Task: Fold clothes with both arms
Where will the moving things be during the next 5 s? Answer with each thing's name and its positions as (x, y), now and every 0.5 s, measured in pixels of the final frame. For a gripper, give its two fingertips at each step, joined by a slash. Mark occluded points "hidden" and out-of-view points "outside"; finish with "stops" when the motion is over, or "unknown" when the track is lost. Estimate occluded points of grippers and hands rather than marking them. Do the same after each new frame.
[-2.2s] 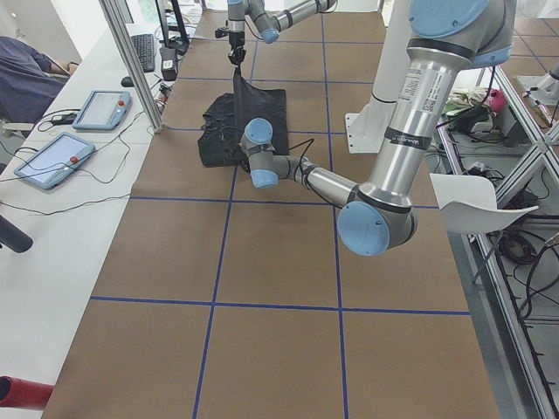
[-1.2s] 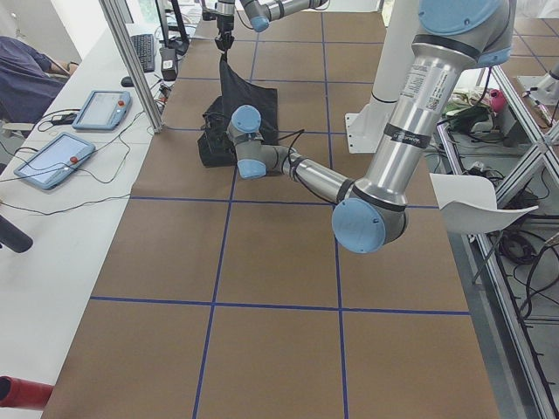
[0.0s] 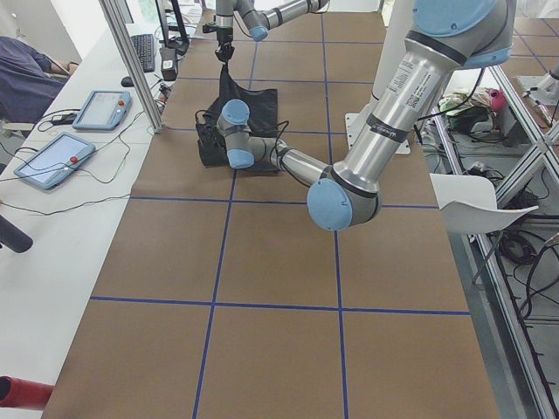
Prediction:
black garment: (239, 127) (239, 127) (240, 129) (241, 131) (241, 133) (241, 133) (241, 133) (248, 131) (255, 129) (268, 127) (282, 127)
robot's left gripper: (218, 143)/(218, 142) (219, 143)/(218, 142) (218, 145)/(216, 140) (217, 149)/(209, 129) (220, 140)/(211, 119) (222, 135)/(213, 114) stops
robot's right gripper: (226, 68)/(226, 68) (227, 71)/(227, 71) (225, 72)/(229, 70) (223, 70)/(233, 66) (253, 80)/(260, 75) (269, 89)/(274, 83) (273, 93)/(276, 88) (275, 91)/(275, 91) (290, 84)/(290, 84) (326, 88)/(326, 88) (341, 92)/(341, 92)

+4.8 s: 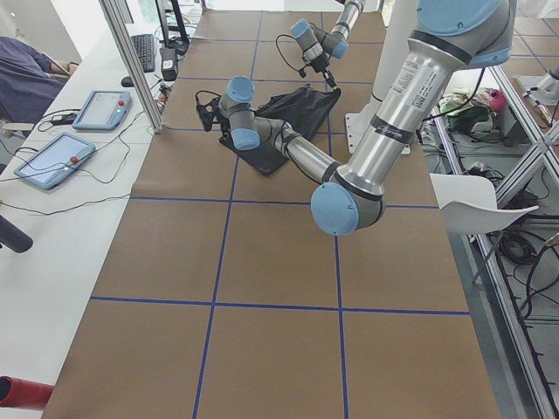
black garment: (280, 127) (284, 127) (287, 127) (287, 127) (287, 127) (287, 127) (287, 127) (283, 128) (280, 129) (271, 130) (261, 132)
robot's left gripper: (223, 137)/(214, 116) (231, 140)/(223, 119) (249, 156)/(240, 136) (258, 173)/(250, 155) (264, 177)/(256, 159) (266, 177)/(259, 160) (265, 173)/(260, 162) (262, 167)/(261, 166) (241, 168)/(241, 167) (210, 160)/(210, 160) (199, 145)/(198, 144)
robot's right gripper: (339, 92)/(339, 92) (329, 87)/(330, 86) (299, 74)/(302, 72) (288, 70)/(292, 69) (286, 69)/(290, 68) stops

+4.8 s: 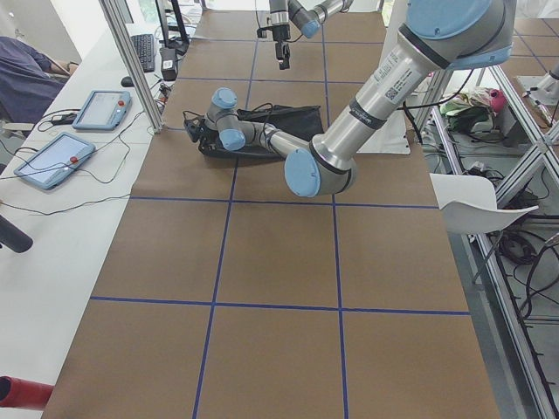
robot's left gripper: (202, 149)/(202, 149) (195, 141)/(195, 140) (194, 139)/(193, 138) (191, 136)/(187, 124) (199, 146)/(196, 127) (219, 153)/(217, 133) (222, 155)/(220, 134) (223, 155)/(221, 134) (223, 154)/(221, 133) stops
robot's right gripper: (283, 69)/(288, 68) (282, 69)/(287, 68) (282, 68)/(287, 67) (278, 70)/(282, 69) (279, 84)/(280, 80) (280, 96)/(277, 87) (274, 113)/(269, 101) (273, 117)/(268, 105) (271, 117)/(267, 104) (267, 107)/(262, 94) (265, 91)/(260, 79)

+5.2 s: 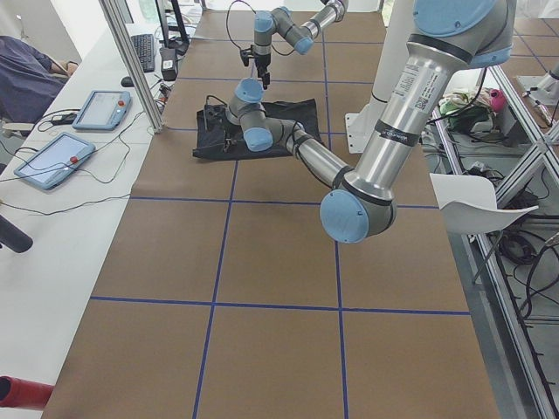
robot's left gripper: (224, 150)/(222, 129) (226, 150)/(223, 129) (227, 152)/(224, 131) (228, 152)/(225, 131) (229, 150)/(226, 129) (229, 148)/(226, 127) (229, 145)/(226, 124) (227, 142)/(226, 121) (226, 136)/(225, 115) (225, 133)/(225, 111) (225, 131)/(225, 110)
robot's right gripper: (266, 88)/(261, 77) (279, 95)/(274, 84) (293, 104)/(288, 92) (295, 106)/(290, 94) (289, 102)/(285, 90) (286, 98)/(281, 85) (276, 93)/(272, 80) (255, 98)/(252, 86) (244, 107)/(241, 95) (243, 111)/(240, 98) (247, 114)/(243, 102)

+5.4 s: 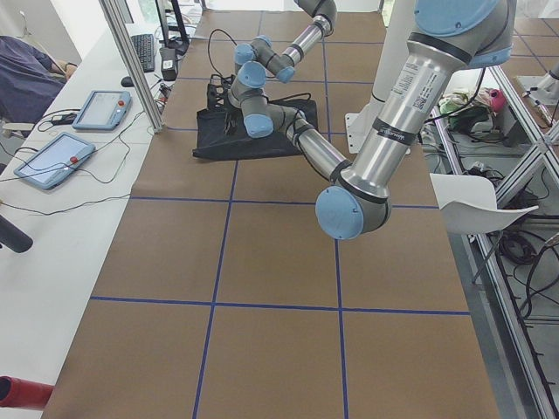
robot's left gripper: (226, 131)/(226, 109) (226, 130)/(226, 108) (226, 128)/(226, 106) (225, 128)/(225, 106) (225, 129)/(225, 107) (225, 129)/(225, 108) (225, 129)/(225, 107) (227, 128)/(227, 106) (251, 127)/(249, 105) (282, 132)/(277, 110) (308, 142)/(301, 123)
robot's right gripper: (247, 114)/(243, 101) (242, 107)/(238, 95) (239, 98)/(234, 86) (233, 94)/(229, 83) (231, 103)/(227, 91) (232, 106)/(228, 94) (230, 106)/(227, 94) (226, 100)/(223, 89) (237, 89)/(235, 81) (260, 73)/(260, 67) (274, 68)/(274, 63)

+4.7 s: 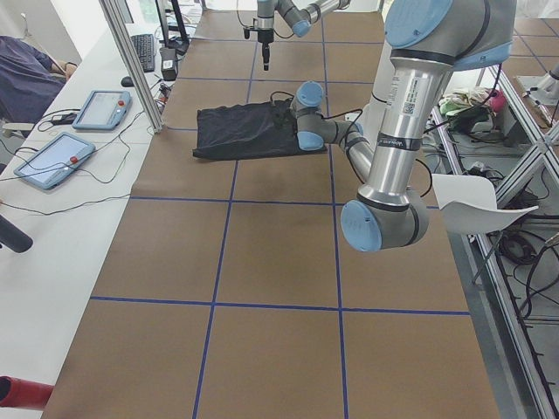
robot's left gripper: (293, 134)/(287, 114) (314, 147)/(306, 129) (325, 153)/(317, 135) (329, 152)/(322, 137) (328, 151)/(322, 137) (328, 151)/(321, 137) (328, 151)/(321, 137) (327, 151)/(321, 138) (325, 146)/(323, 142) (323, 141)/(323, 140) (318, 135)/(317, 135)
robot's right gripper: (267, 70)/(266, 63) (278, 69)/(278, 64) (287, 72)/(287, 67) (288, 74)/(288, 68) (289, 74)/(288, 68) (289, 74)/(288, 69) (289, 74)/(288, 69) (289, 74)/(289, 69) (289, 74)/(288, 69) (289, 75)/(289, 69) (294, 82)/(294, 75)

